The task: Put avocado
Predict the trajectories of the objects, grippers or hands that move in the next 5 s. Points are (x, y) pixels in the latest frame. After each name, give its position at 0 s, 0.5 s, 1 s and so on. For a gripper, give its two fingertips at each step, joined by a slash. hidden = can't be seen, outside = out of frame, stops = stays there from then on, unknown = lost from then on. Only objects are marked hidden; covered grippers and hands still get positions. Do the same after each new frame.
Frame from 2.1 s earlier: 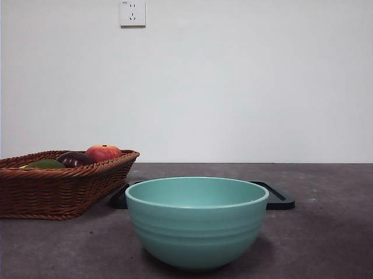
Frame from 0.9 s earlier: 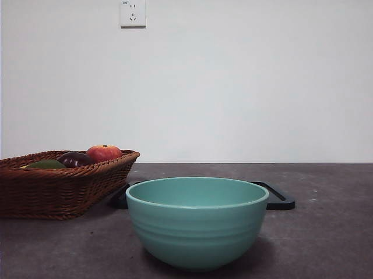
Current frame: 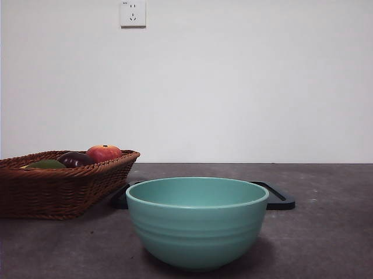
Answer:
green avocado: (45, 173) (45, 173) (45, 173) (45, 173) (45, 173) (45, 174) (49, 157) (63, 114) (105, 42) (165, 92) (187, 180)
left gripper: outside (0, 33)/(9, 10) (1, 98)/(52, 79) (20, 149)/(71, 142) (25, 179)/(73, 176) (27, 187)/(69, 186) (34, 166)/(71, 168) (48, 116)/(86, 122) (88, 51)/(135, 47) (146, 98)/(201, 101) (170, 179)/(221, 194)

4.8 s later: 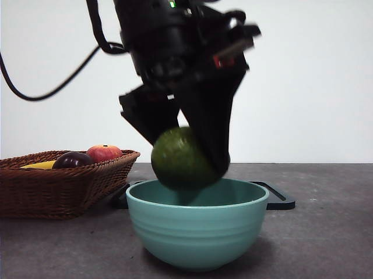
green avocado: (186, 159) (187, 204) (184, 212) (192, 213) (195, 214) (195, 214) (195, 214) (194, 214) (188, 176) (196, 124) (191, 167)
teal bowl: (197, 223) (197, 223) (192, 222) (194, 223) (195, 223) (195, 223) (195, 223) (195, 223) (190, 183) (199, 127) (195, 170)
left gripper: (170, 159)/(222, 173) (171, 204)/(219, 219) (168, 203)/(231, 214) (133, 95)/(184, 78) (69, 36)/(111, 8) (37, 26)/(75, 0) stops
right gripper: outside outside outside outside (308, 26)/(342, 79) (274, 75)/(310, 112) (235, 152)/(265, 165) (221, 200)/(238, 198) (222, 169)/(231, 165) (226, 119)/(232, 119) (220, 162)/(226, 161)

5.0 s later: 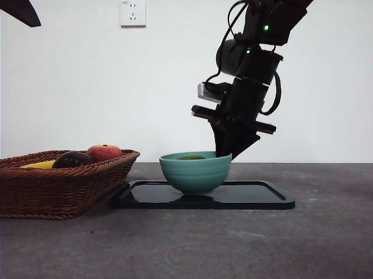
left gripper: (39, 26)/(77, 0) (39, 26)/(77, 0) (40, 26)/(78, 0) (40, 26)/(78, 0) (46, 12)/(83, 0) (51, 1)/(87, 0) outside outside outside outside outside
right gripper: (220, 164)/(226, 163) (222, 140)/(236, 142) (254, 63)/(273, 70) outside outside outside outside outside outside outside outside

